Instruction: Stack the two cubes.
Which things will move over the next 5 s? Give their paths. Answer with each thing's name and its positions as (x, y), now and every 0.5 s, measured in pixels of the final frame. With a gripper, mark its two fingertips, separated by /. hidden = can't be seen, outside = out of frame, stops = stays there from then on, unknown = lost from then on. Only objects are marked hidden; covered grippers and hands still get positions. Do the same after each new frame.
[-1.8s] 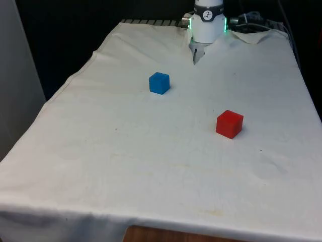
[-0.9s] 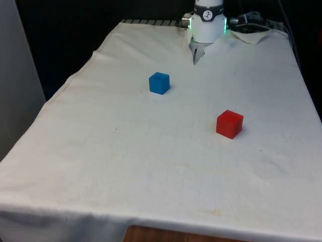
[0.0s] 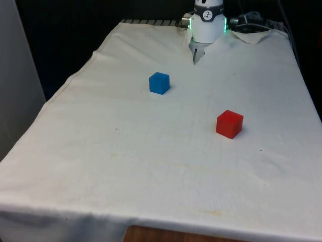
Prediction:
robot gripper: outside (207, 6)/(252, 8) (212, 12)/(256, 17) (218, 28)/(260, 34) (223, 46)/(264, 52) (225, 66)/(265, 72) (225, 80)/(263, 87) (223, 92)/(260, 101) (222, 100)/(257, 110) (220, 101)/(255, 112) (219, 106)/(254, 117)

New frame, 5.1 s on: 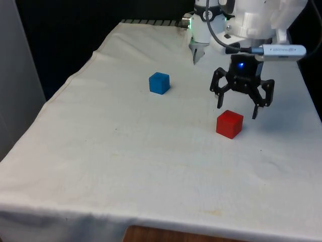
red cube: (229, 124) (229, 124) (229, 124) (227, 123) (222, 122) (222, 116) (222, 98) (219, 84) (213, 74) (209, 69) (205, 65)
robot gripper: (219, 108)/(254, 118) (217, 111)/(252, 122) (209, 116)/(242, 128) (206, 122)/(233, 132) (207, 124)/(228, 132) (206, 117)/(227, 126) (205, 100)/(227, 109) (203, 86)/(224, 95) (197, 77)/(218, 84) (193, 72)/(214, 78) (190, 68)/(211, 74)

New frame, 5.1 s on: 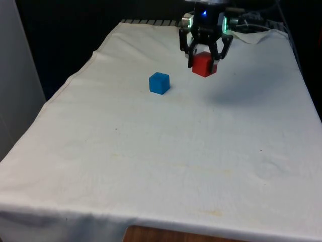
red cube: (205, 64) (192, 63) (180, 62) (169, 60) (162, 59) (161, 60) (159, 61) (158, 63) (157, 67) stops
robot gripper: (190, 67)/(210, 73) (178, 66)/(197, 71) (166, 65)/(184, 69) (155, 63)/(173, 67) (149, 62)/(166, 66) (147, 62)/(164, 66) (146, 64)/(162, 68) (145, 66)/(161, 70) (143, 68)/(161, 73) (140, 66)/(163, 72) (138, 64)/(165, 70)

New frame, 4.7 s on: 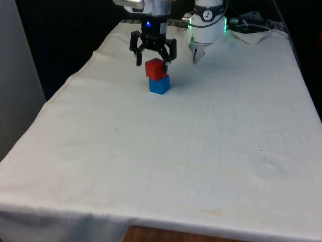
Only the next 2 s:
robot gripper: (138, 66)/(165, 72) (138, 63)/(165, 69) (137, 58)/(165, 64) (137, 53)/(167, 59) (136, 50)/(168, 55)

